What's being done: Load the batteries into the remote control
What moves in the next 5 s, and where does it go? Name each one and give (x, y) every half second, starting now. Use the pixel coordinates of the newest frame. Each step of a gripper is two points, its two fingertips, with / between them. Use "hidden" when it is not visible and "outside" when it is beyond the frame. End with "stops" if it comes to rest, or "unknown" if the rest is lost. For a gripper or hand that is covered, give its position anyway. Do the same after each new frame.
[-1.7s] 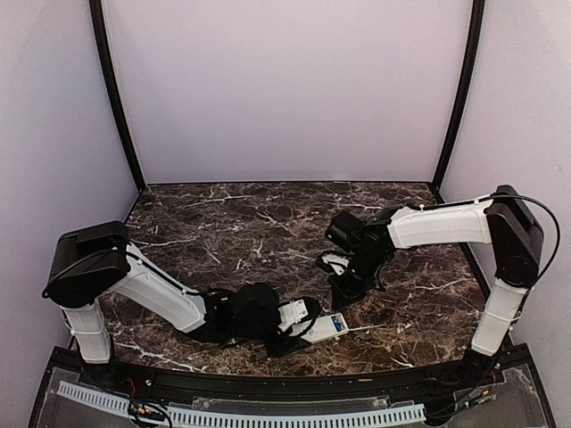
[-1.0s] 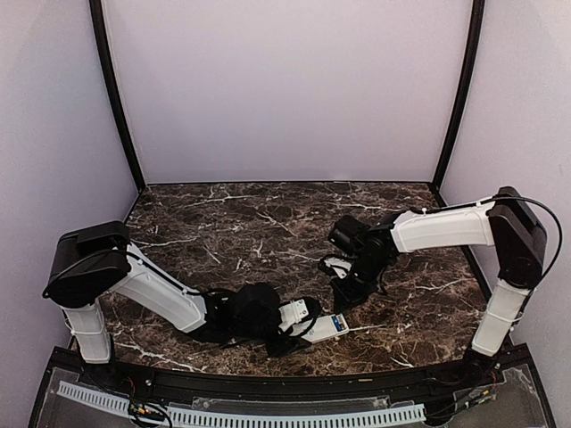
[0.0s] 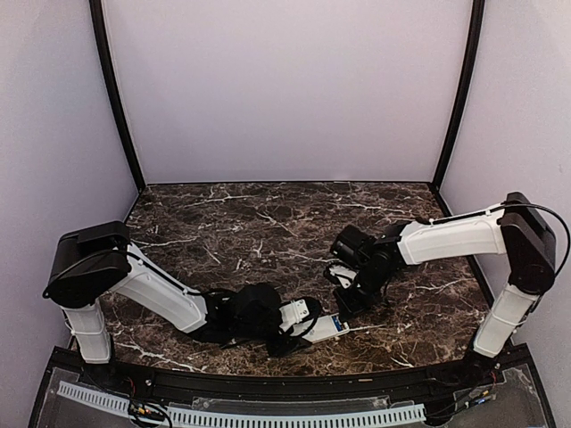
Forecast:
white battery cover: hidden hidden hidden hidden hidden (256, 300) (256, 300) (258, 300) (267, 297) (282, 287) (301, 301)
robot's left gripper: (302, 324)/(309, 343) (303, 323)/(310, 343) (302, 319)/(311, 345) (290, 264)/(309, 299) (186, 220)/(221, 222) (180, 231)/(216, 233) (179, 232)/(214, 235) (178, 232)/(214, 237) (179, 222)/(212, 229) (203, 223)/(226, 243) (252, 265)/(254, 306)
robot's right gripper: (341, 320)/(341, 320) (340, 318)/(340, 318) (340, 318)/(340, 317) (326, 274)/(332, 272) (251, 299)/(257, 285) (254, 310)/(250, 295) (255, 307)/(254, 301) (256, 304)/(256, 303) (263, 311)/(263, 311) (277, 294)/(277, 293) (296, 306)/(296, 306)

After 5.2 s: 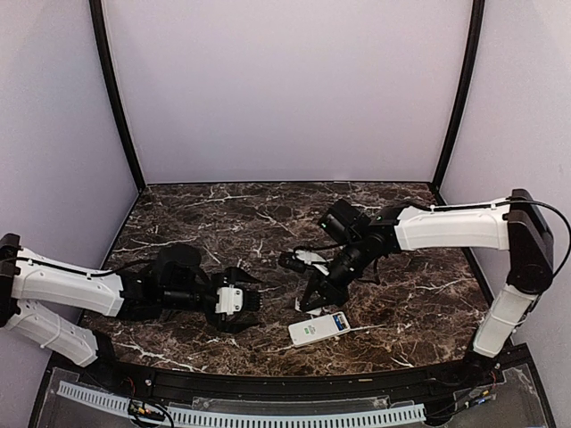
white battery cover: (308, 307) (310, 306) (310, 307) (308, 306) (307, 300) (307, 291) (307, 288) (307, 291) (307, 292) (306, 288) (321, 269)
robot's left gripper: (262, 283)/(261, 322) (292, 286)/(291, 317) (299, 287)/(298, 311) (301, 296)/(299, 310) (300, 308)/(299, 312) (301, 295)/(301, 299) (302, 291)/(302, 294) (300, 295)/(300, 298) (300, 295)/(300, 298) (298, 282)/(298, 299) (282, 262)/(288, 297)
robot's right gripper: (302, 309)/(302, 309) (304, 308)/(304, 308) (305, 310)/(305, 310) (302, 308)/(302, 307) (299, 305)/(299, 305) (313, 291)/(313, 278) (313, 287)/(312, 274) (311, 291)/(310, 287) (310, 294)/(309, 292) (309, 290)/(309, 288) (322, 265)/(322, 263)

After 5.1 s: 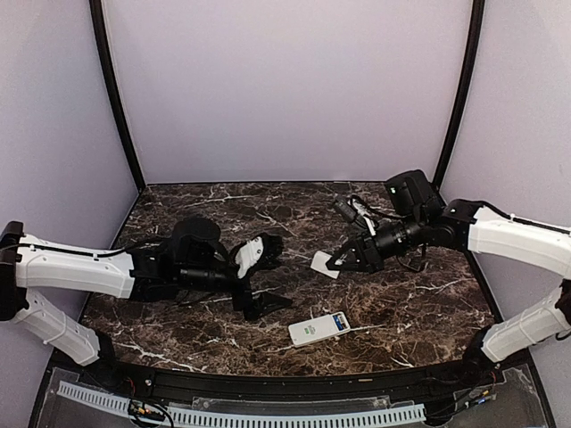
white remote control: (319, 329) (319, 329) (319, 329) (313, 324) (305, 319) stops
white battery cover: (326, 265) (351, 290) (356, 290) (354, 289) (333, 290) (330, 295) (328, 301) (329, 303) stops
robot's left gripper: (281, 266)/(291, 304) (296, 311)/(302, 349) (302, 319)/(307, 346) (295, 318)/(302, 338) (283, 318)/(293, 335) stops
robot's right gripper: (328, 265)/(329, 264) (354, 292)/(355, 292) (357, 288)/(358, 289) (356, 287)/(357, 288) (334, 288)/(335, 289) (329, 295)/(330, 296) (329, 300)/(330, 301) (331, 304)/(333, 307) (332, 304)/(337, 310) (333, 301)/(343, 310) (341, 297)/(352, 303)

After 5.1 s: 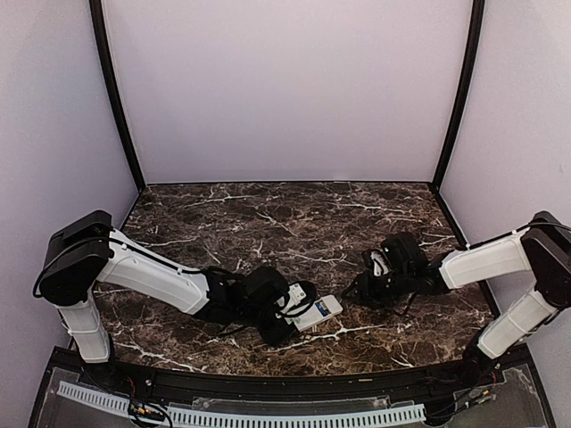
robot's right gripper: (343, 295)/(353, 300) (335, 296)/(342, 297) (333, 302)/(338, 302) (331, 306)/(336, 306) (328, 306)/(334, 307) (327, 306)/(334, 306) (325, 308)/(336, 306) (319, 307)/(331, 304) (318, 309)/(331, 305) (316, 302)/(330, 296) (323, 299)/(323, 299)

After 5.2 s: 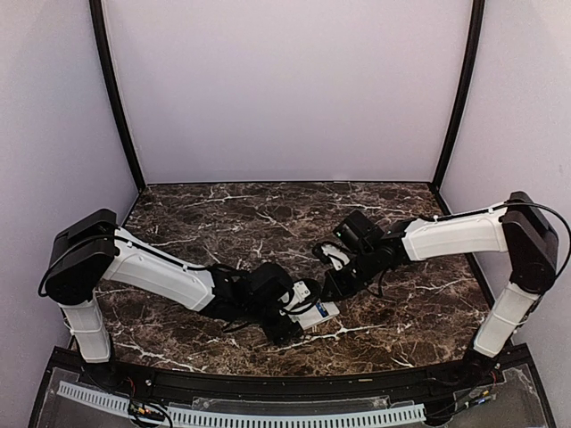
robot's left gripper: (286, 310)/(300, 333) (286, 310)/(300, 333) (286, 310)/(300, 333) (286, 310)/(300, 333) (286, 310)/(300, 333) (287, 310)/(301, 333) (287, 310)/(300, 334) (269, 301)/(282, 322) (262, 326)/(262, 326) (271, 331)/(271, 331) (276, 332)/(276, 332)
robot's right gripper: (322, 299)/(322, 299) (325, 303)/(325, 303) (323, 304)/(323, 304) (322, 305)/(323, 305) (327, 312)/(327, 312) (325, 312)/(325, 312) (328, 297)/(328, 297) (349, 296)/(350, 296) (349, 306)/(349, 306) (341, 307)/(341, 307) (333, 310)/(333, 310)

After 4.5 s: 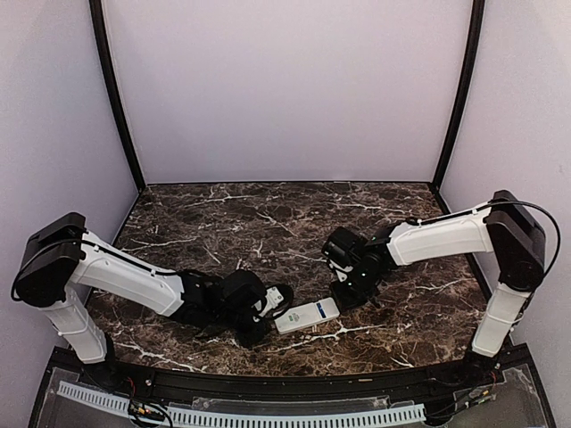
robot's left gripper: (270, 330)/(270, 330) (276, 332)/(276, 332) (276, 332)/(276, 332) (276, 332)/(276, 332) (276, 332)/(276, 332) (276, 332)/(276, 332) (276, 332)/(276, 332) (276, 332)/(276, 332) (253, 302)/(266, 319) (206, 249)/(237, 262) (198, 242)/(230, 254)
robot's right gripper: (342, 307)/(342, 307) (333, 310)/(333, 310) (341, 308)/(341, 308) (340, 287)/(340, 287) (328, 300)/(328, 300) (330, 303)/(331, 303) (343, 305)/(343, 305) (332, 309)/(332, 309) (318, 295)/(332, 280) (288, 330)/(283, 306) (290, 333)/(284, 314)

